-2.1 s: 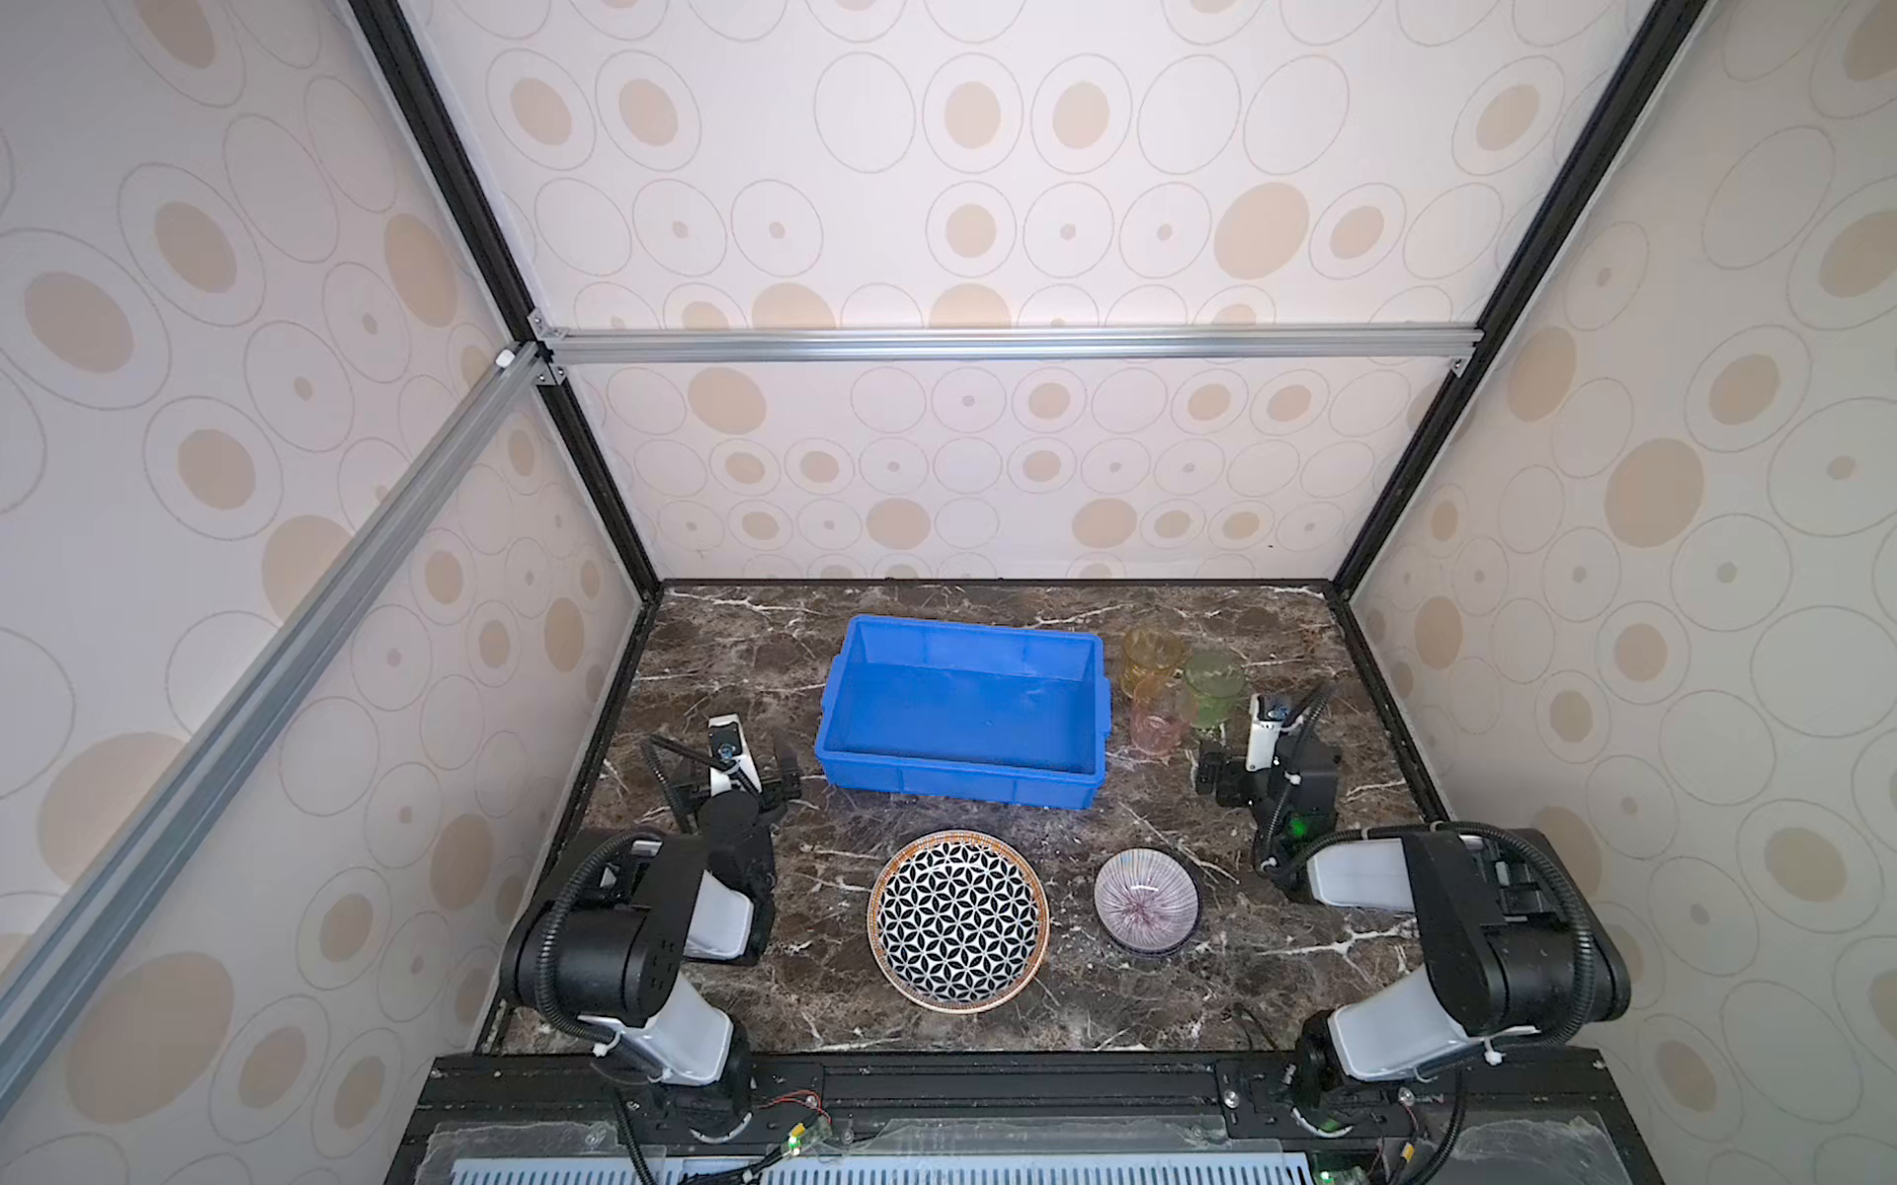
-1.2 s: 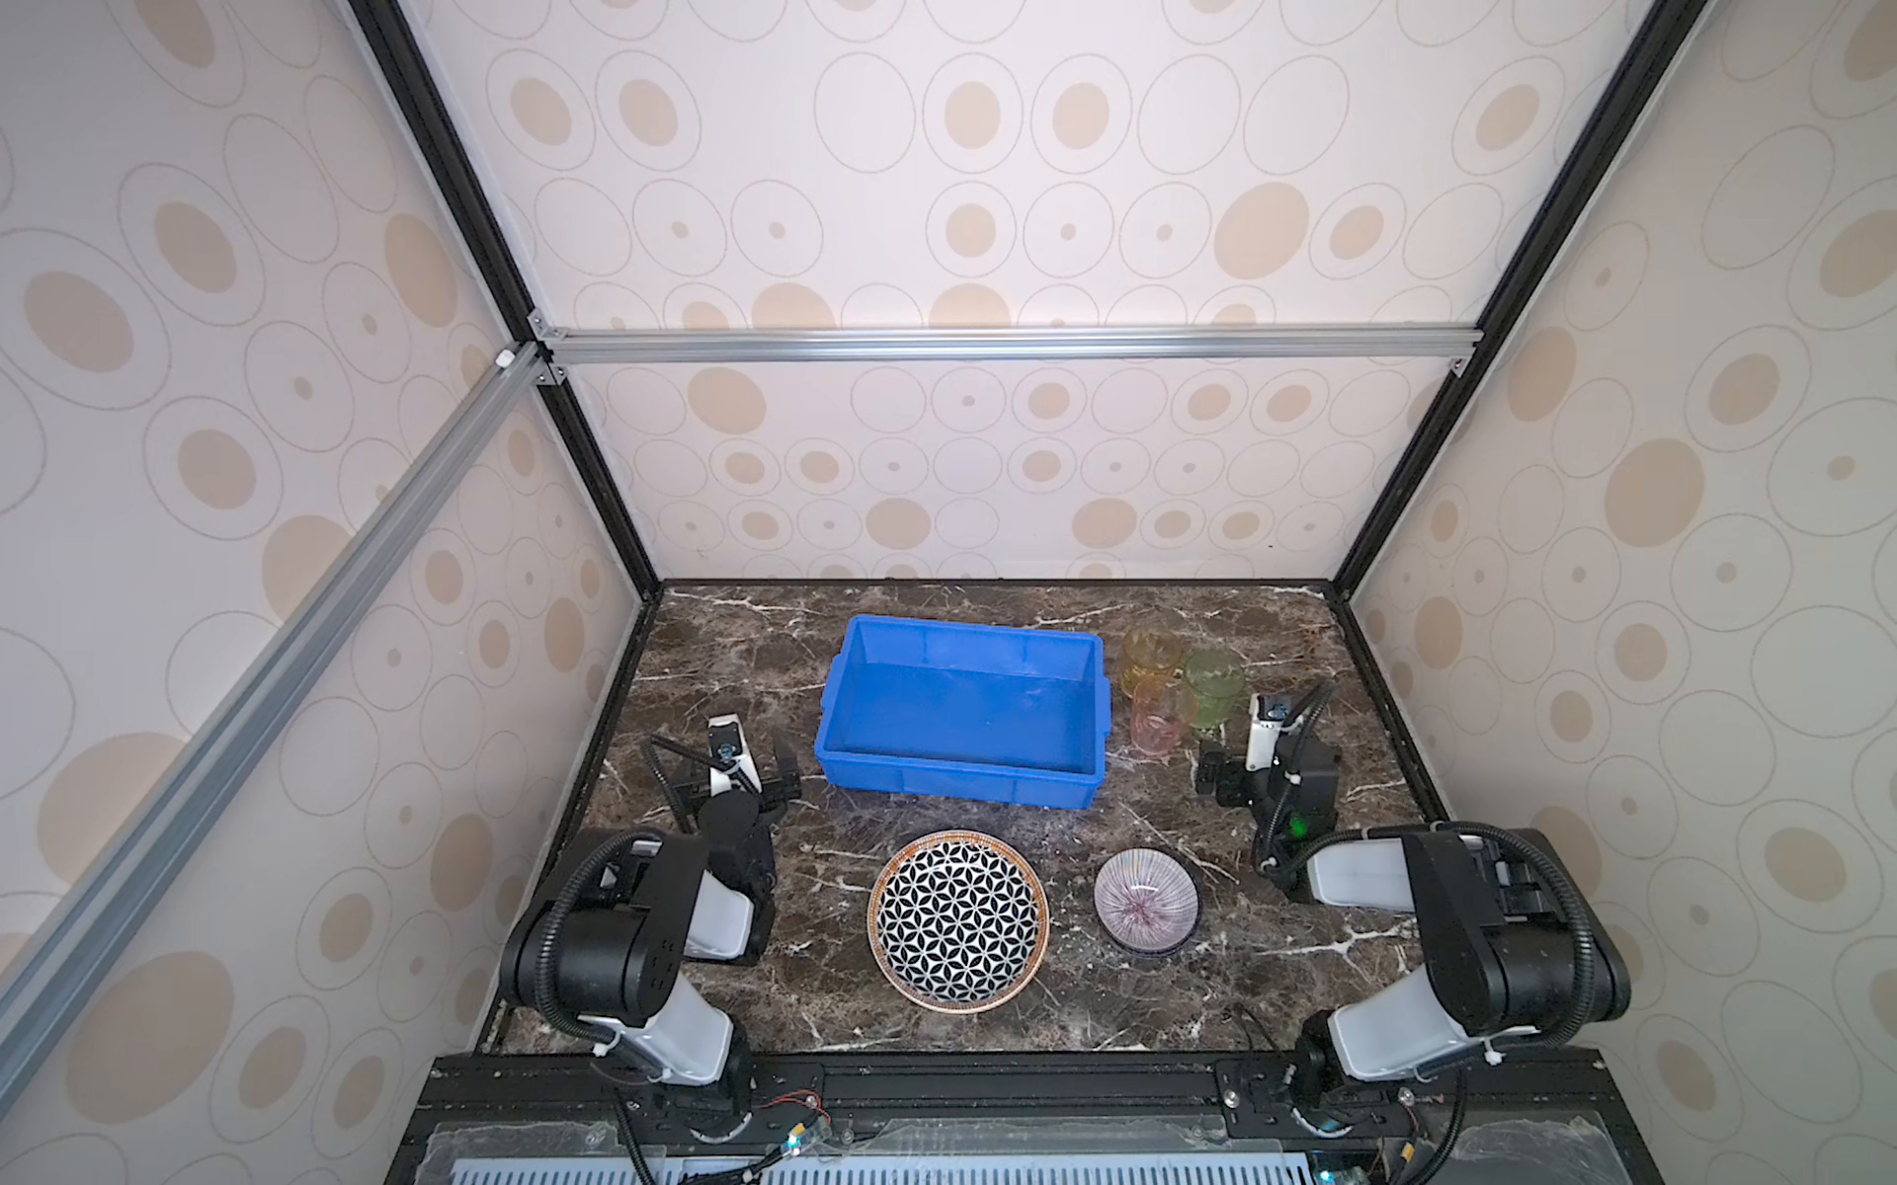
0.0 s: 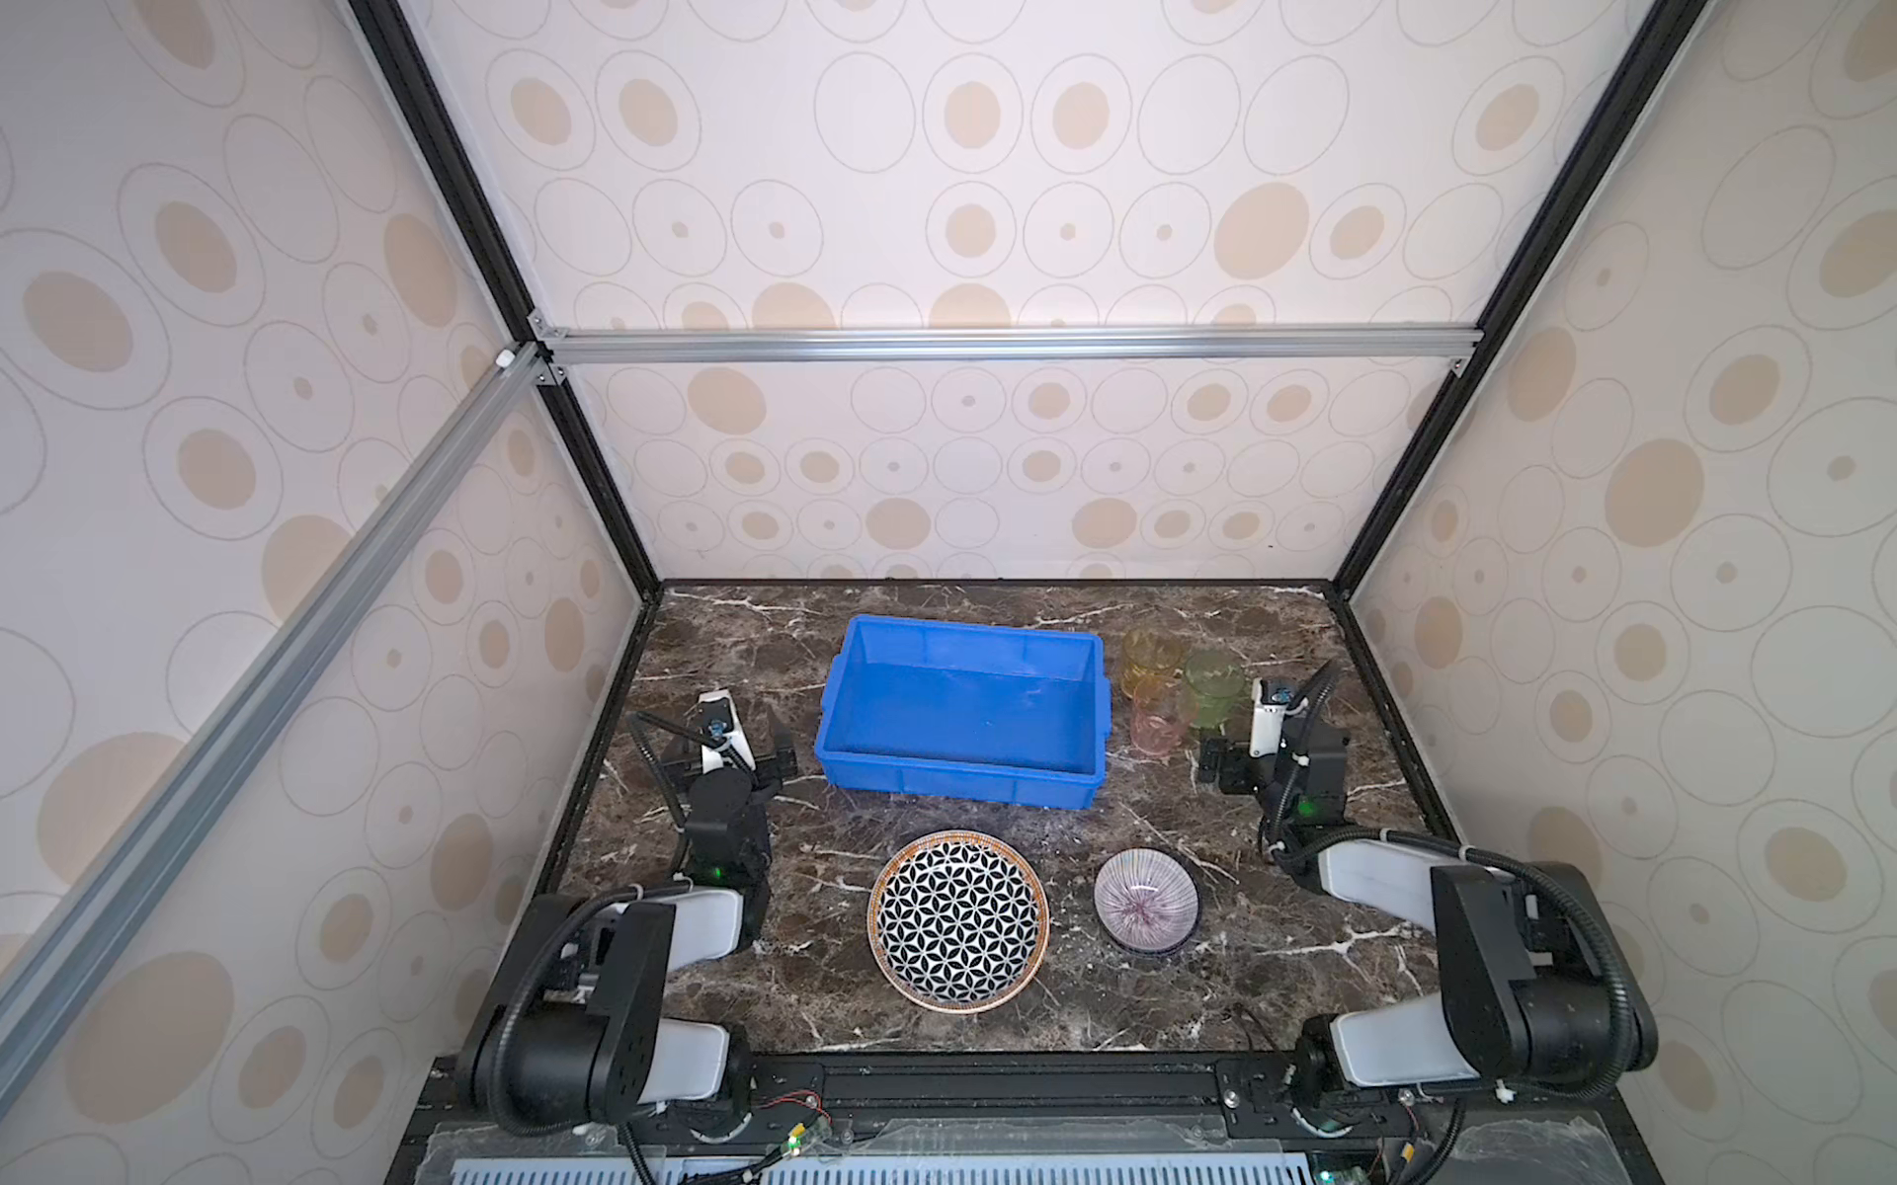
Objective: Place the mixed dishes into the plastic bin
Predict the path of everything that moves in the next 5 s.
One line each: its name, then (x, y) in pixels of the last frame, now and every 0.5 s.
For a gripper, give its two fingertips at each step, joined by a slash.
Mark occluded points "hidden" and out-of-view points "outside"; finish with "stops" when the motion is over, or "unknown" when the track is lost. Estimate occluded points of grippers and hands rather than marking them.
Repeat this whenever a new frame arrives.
robot's left gripper: (688, 725)/(765, 707) (688, 705)/(763, 679) (703, 713)/(778, 685) (730, 758)/(799, 734) (798, 787)/(859, 772) (810, 823)/(871, 812) (821, 852)/(871, 843) (828, 883)/(874, 874) (841, 894)/(881, 886) (846, 898)/(881, 890) (847, 910)/(882, 902)
robot's right gripper: (1205, 731)/(1274, 730) (1224, 706)/(1298, 712) (1181, 727)/(1251, 730) (1098, 774)/(1157, 760) (1049, 809)/(1102, 786) (1034, 828)/(1081, 808) (1031, 850)/(1067, 833) (1032, 874)/(1050, 865) (1032, 882)/(1045, 876) stops

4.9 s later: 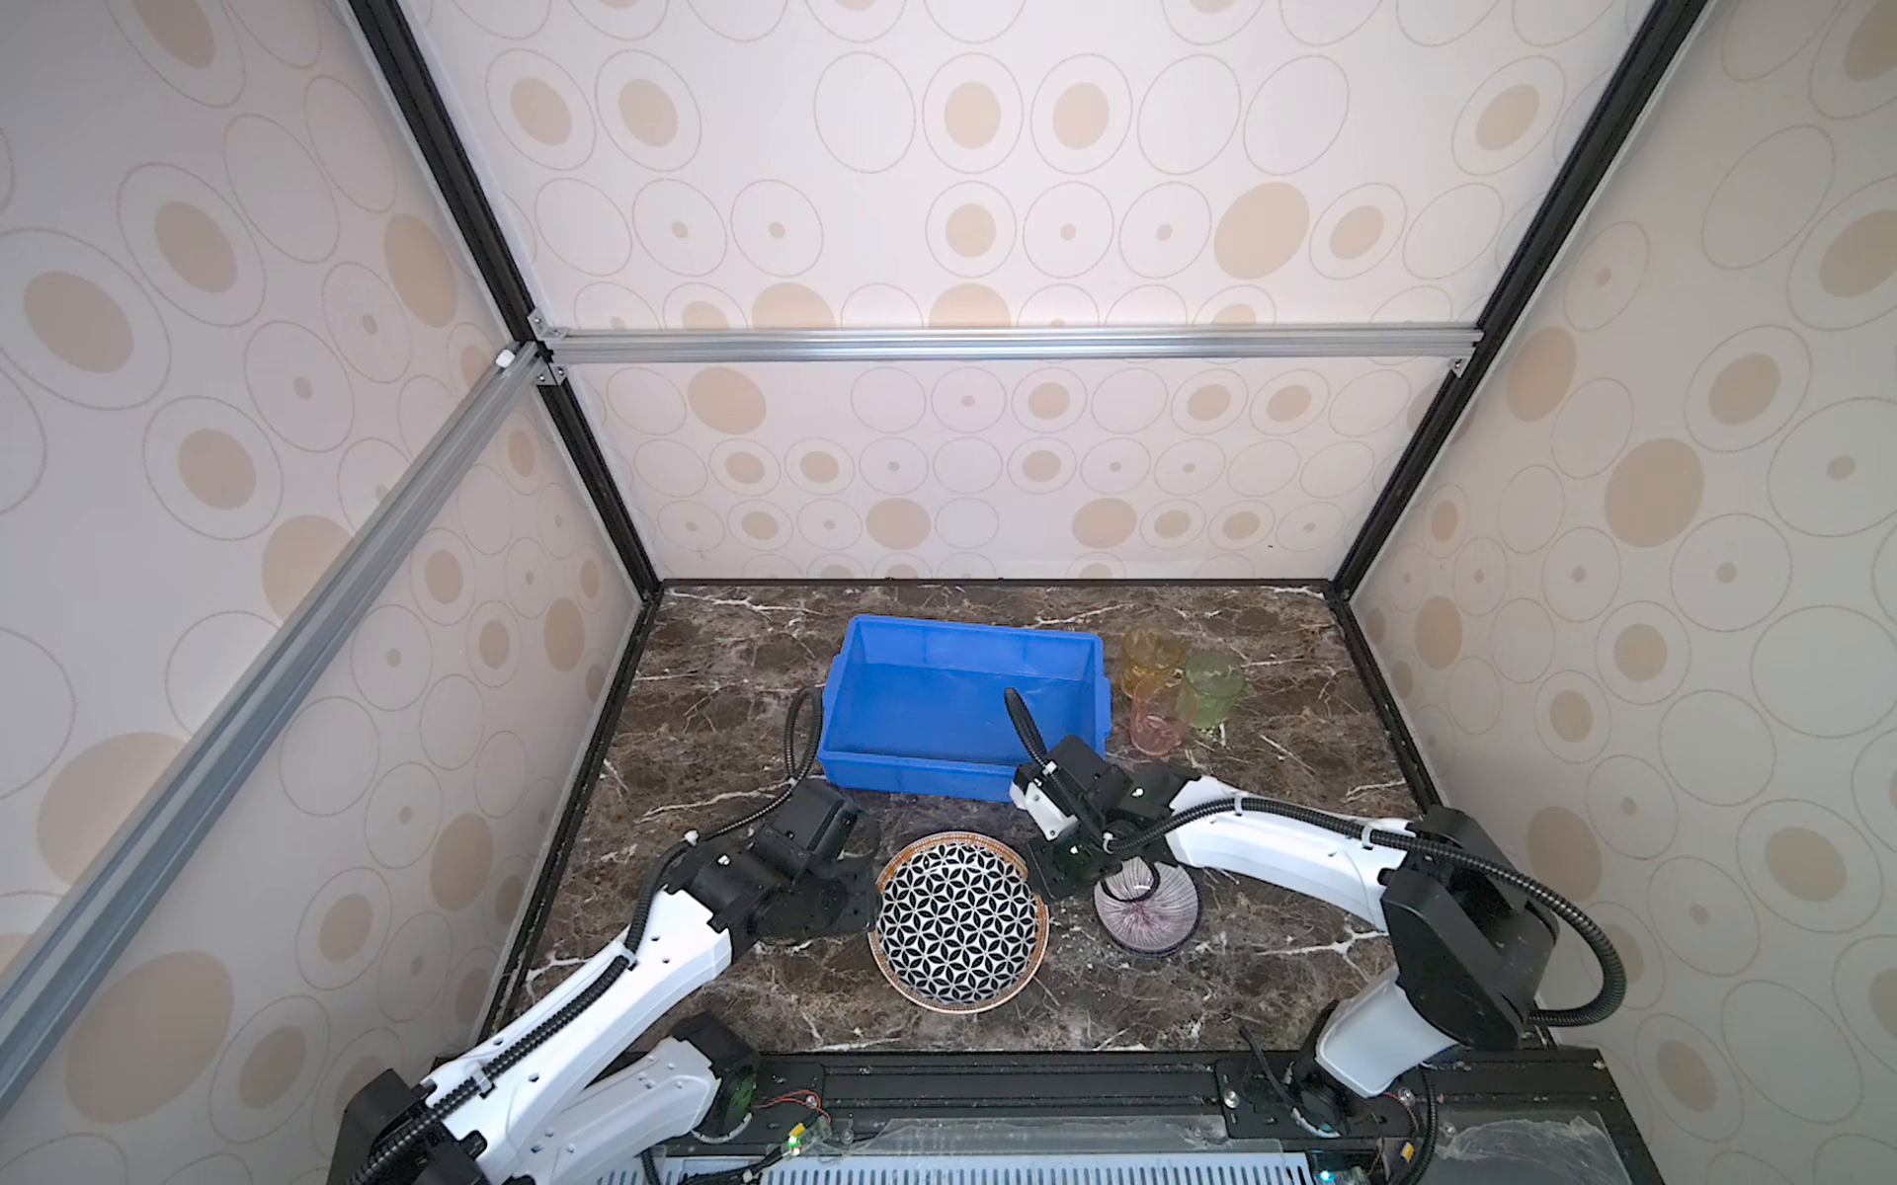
black and white patterned plate with orange rim: (957, 921) (955, 921) (950, 921) (948, 922) (947, 924) (945, 925) (945, 927) (934, 922) (925, 916) (939, 879) (959, 844)
robot's left gripper: (847, 909)/(881, 901) (853, 922)/(887, 914) (867, 923)/(897, 914) (869, 926)/(894, 917) (870, 929)/(891, 922) (869, 930)/(879, 927) (869, 921)/(871, 920) (860, 915)/(862, 915) (851, 911)/(853, 910) (864, 869)/(866, 869) (889, 825)/(891, 825)
robot's right gripper: (1033, 886)/(1035, 884) (1029, 883)/(1030, 882) (1023, 883)/(1024, 883) (1020, 884)/(1020, 884) (1018, 886)/(1019, 886) (1015, 888)/(1015, 887) (1016, 891)/(1017, 890) (1016, 877)/(1026, 872) (1023, 857)/(1039, 850) (1040, 817)/(1062, 806) (1066, 767)/(1090, 760)

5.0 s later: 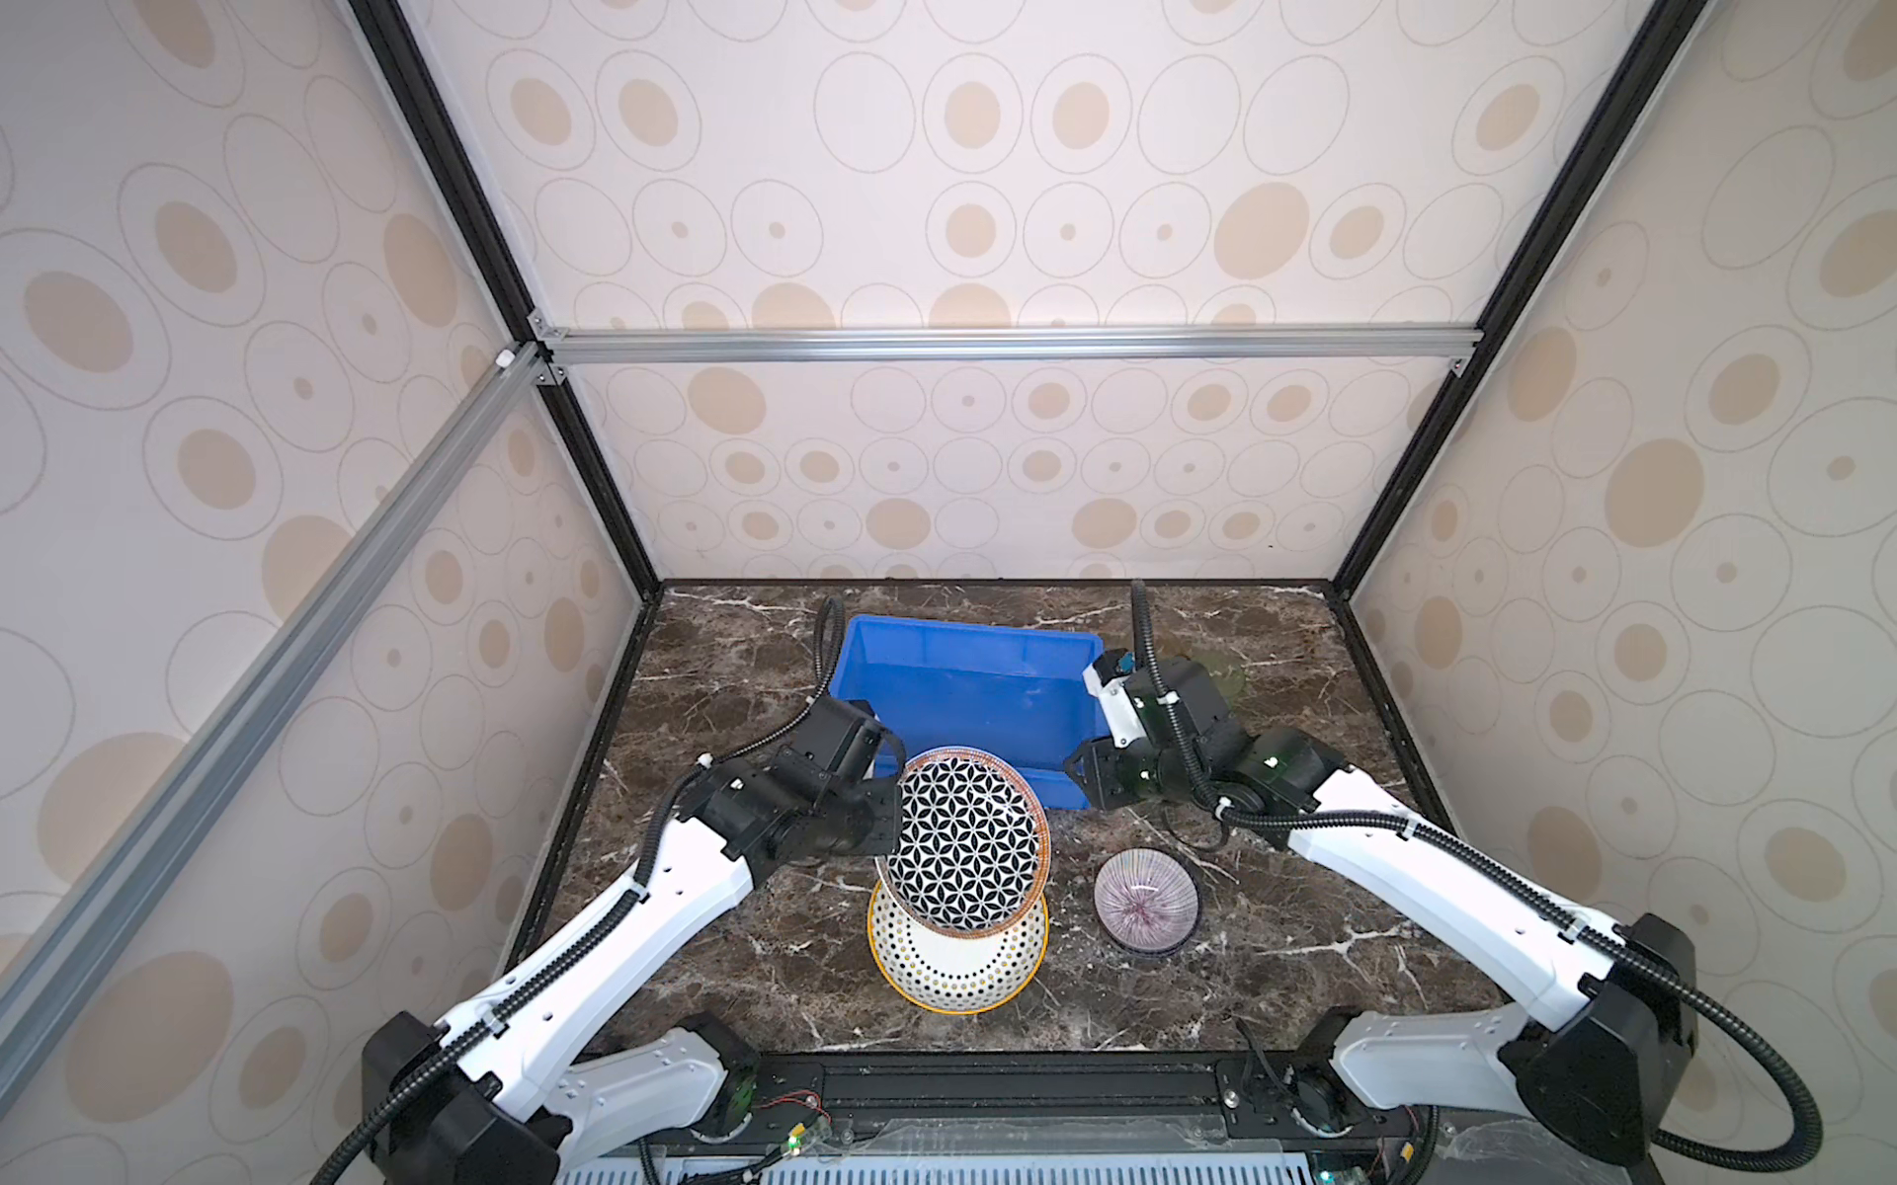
black and white patterned plate with orange rim: (960, 841) (972, 790) (985, 739) (975, 700) (968, 691) (970, 695) (974, 701) (978, 705) (969, 705) stops
robot's left gripper: (890, 822)/(892, 822) (905, 776)/(907, 775) (912, 722)/(914, 722) (900, 688)/(902, 687) (901, 676)/(903, 676) (909, 678)/(910, 678) (914, 683)/(915, 682) (921, 694)/(923, 694) (911, 695)/(912, 694) (895, 702)/(897, 701) (888, 700)/(889, 700)
robot's right gripper: (1068, 765)/(1092, 758) (1097, 734)/(1120, 732) (1107, 728)/(1130, 727) (1105, 735)/(1127, 735) (1104, 732)/(1127, 732) (1100, 733)/(1123, 733) (1098, 737)/(1121, 738) (1098, 738)/(1121, 738) (1096, 739)/(1119, 739) stops

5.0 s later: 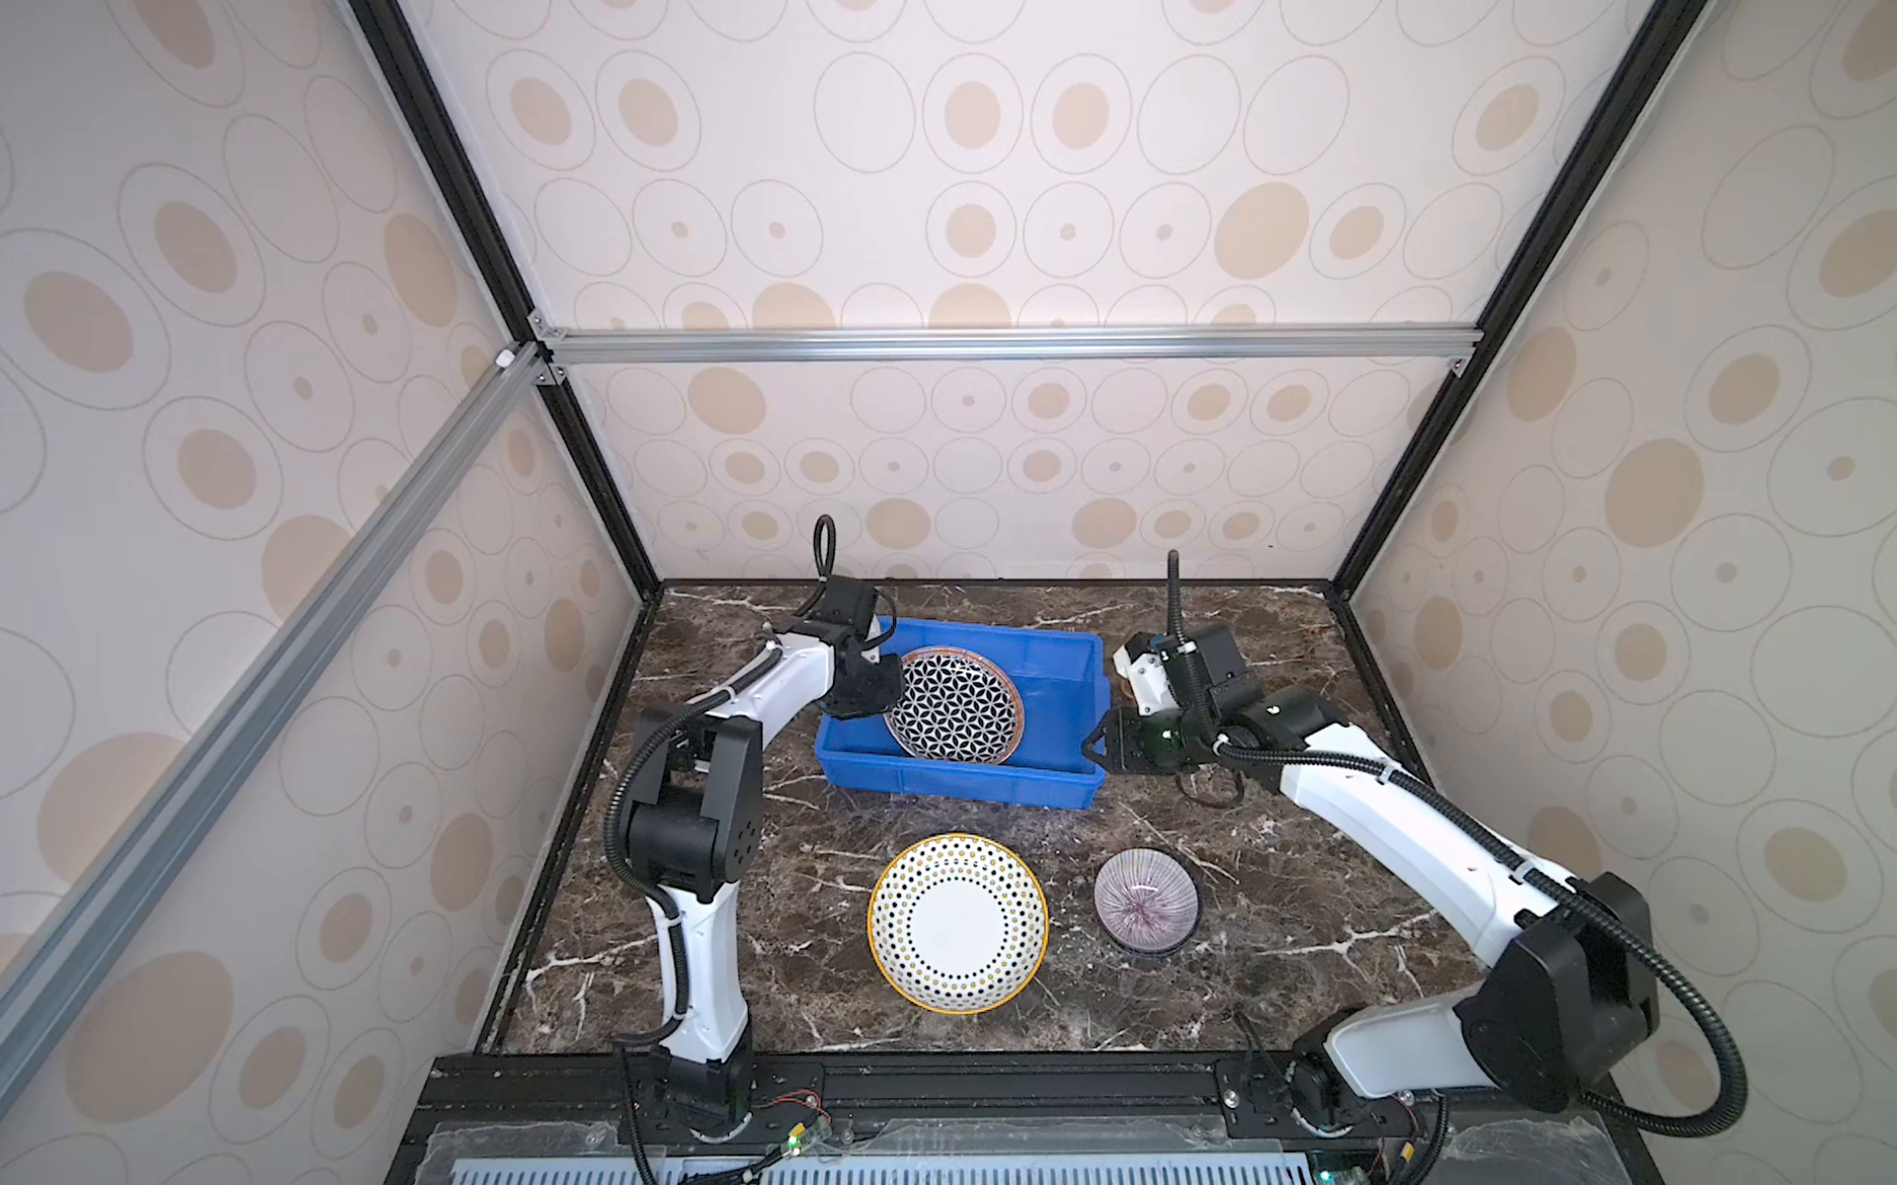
robot's left gripper: (888, 700)/(889, 700) (878, 706)/(884, 705) (866, 711)/(874, 709) (870, 711)/(880, 709) (870, 702)/(881, 699) (863, 666)/(875, 663) (850, 687)/(861, 684) (840, 689)/(850, 686) (831, 693)/(841, 691) (830, 712)/(841, 709) (832, 744)/(847, 740)
robot's right gripper: (1086, 748)/(1108, 749) (1084, 753)/(1106, 755) (1083, 753)/(1105, 755) (1089, 761)/(1111, 763) (1090, 762)/(1113, 764) (1093, 771)/(1115, 773) (1092, 787)/(1107, 788) (1080, 801)/(1085, 802) (1081, 807)/(1086, 807) (1082, 796)/(1087, 796) (1086, 781)/(1092, 781)

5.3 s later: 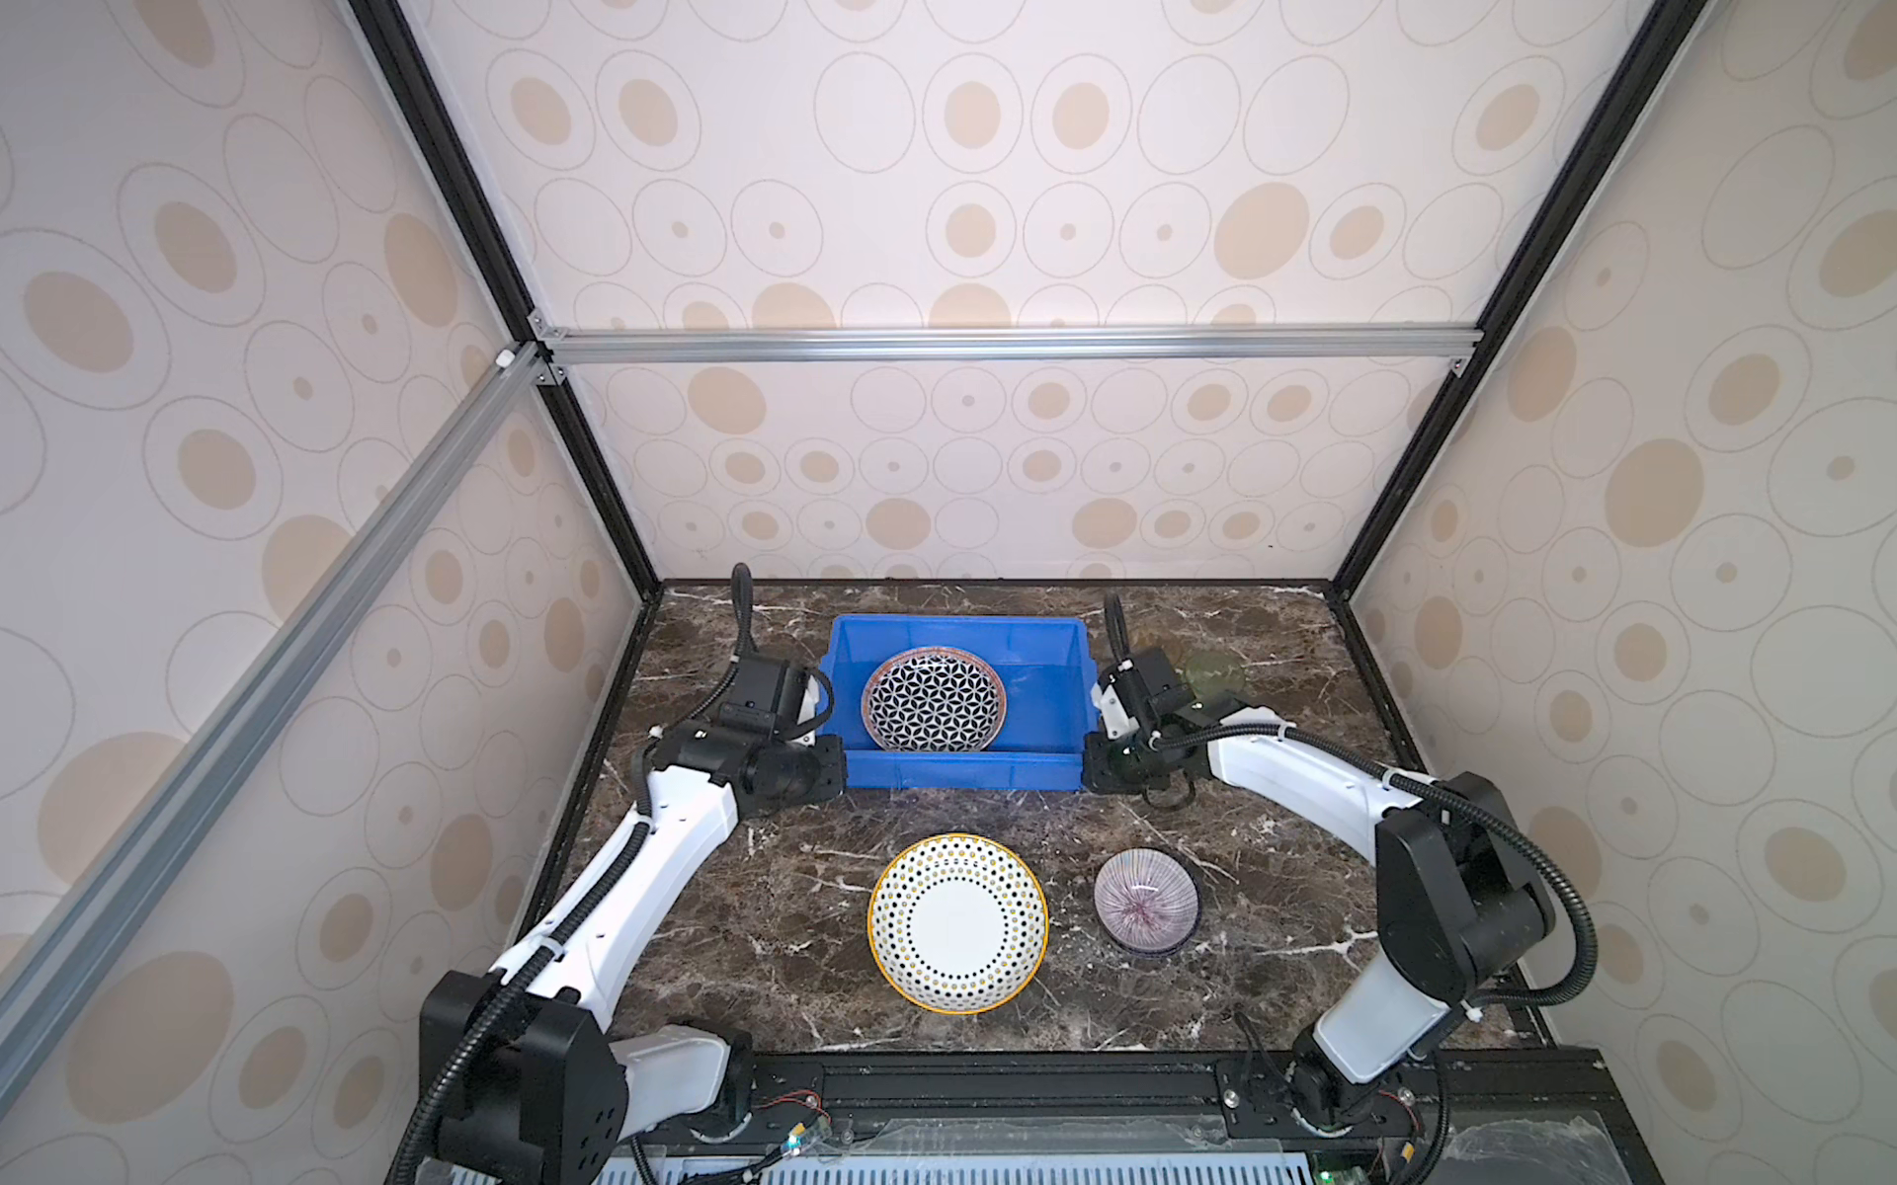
robot's left gripper: (826, 778)/(845, 774) (847, 840)/(868, 837) (854, 879)/(877, 876) (851, 880)/(873, 876) (845, 898)/(864, 893) (850, 900)/(870, 895) (857, 907)/(878, 901) (860, 913)/(881, 906) (862, 922)/(885, 915) stops
robot's right gripper: (1084, 778)/(1092, 778) (1082, 774)/(1100, 774) (1069, 798)/(1087, 796) (1041, 851)/(1059, 843) (1043, 879)/(1059, 871) (1039, 885)/(1050, 880) (1035, 890)/(1043, 887) (1035, 888)/(1039, 886) stops

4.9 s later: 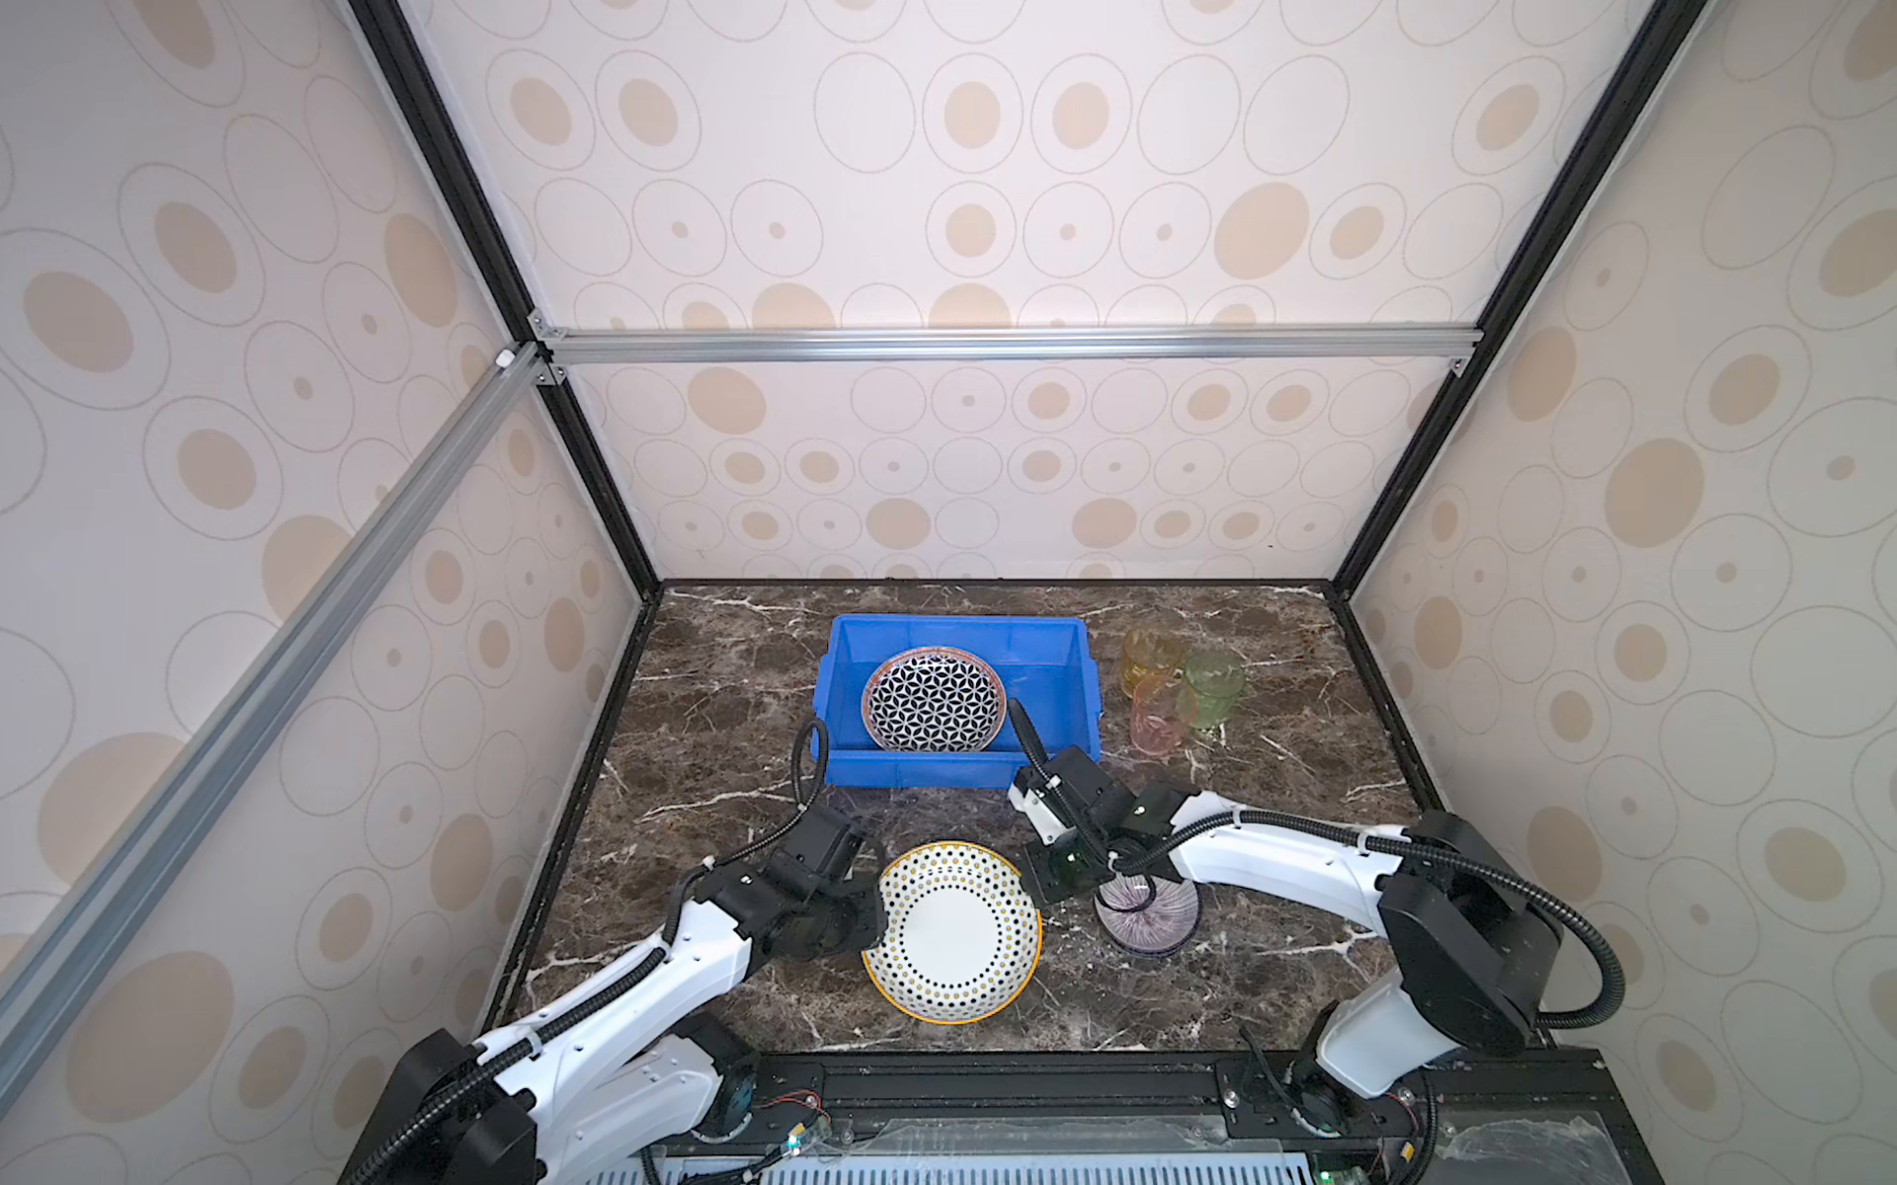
white dotted plate with yellow rim: (952, 933) (952, 933) (946, 937) (944, 939) (944, 938) (943, 936) (932, 928) (933, 896) (947, 851) (963, 803) (969, 767)
robot's left gripper: (871, 928)/(890, 922) (869, 928)/(885, 923) (869, 932)/(880, 929) (870, 933)/(879, 930) (876, 921)/(879, 920) (870, 916)/(872, 916) (860, 909)/(862, 909) (856, 877)/(859, 877) (864, 845)/(866, 844) (889, 784)/(891, 784) (892, 737)/(895, 736)
robot's right gripper: (1025, 886)/(1025, 886) (1025, 886)/(1025, 886) (1017, 888)/(1017, 888) (1013, 892)/(1013, 892) (1018, 893)/(1018, 893) (1006, 879)/(1008, 878) (1012, 853)/(1014, 852) (1028, 809)/(1030, 808) (1060, 771)/(1067, 768) (1085, 742)/(1093, 740) (1105, 719)/(1115, 718)

